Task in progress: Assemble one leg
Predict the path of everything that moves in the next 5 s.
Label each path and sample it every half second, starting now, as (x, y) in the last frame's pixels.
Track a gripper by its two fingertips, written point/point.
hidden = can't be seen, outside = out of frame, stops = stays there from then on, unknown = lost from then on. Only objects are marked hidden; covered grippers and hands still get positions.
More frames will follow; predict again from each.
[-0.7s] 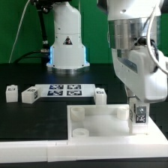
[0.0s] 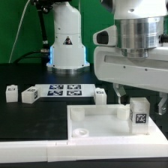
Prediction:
white table leg with tags: (139, 117) (139, 117) (138, 117) (138, 117) (139, 117) (139, 117) (139, 117) (138, 117) (136, 117) (136, 116) (138, 115)
gripper: (127, 105)/(157, 111) (122, 108)/(157, 106) (128, 108)/(148, 106) (131, 106)/(146, 109) (135, 105)/(143, 111) (133, 103)/(147, 113) (126, 104)/(158, 111) (120, 108)/(154, 107) (125, 109)/(145, 107) (128, 107)/(144, 108) (134, 104)/(147, 109)

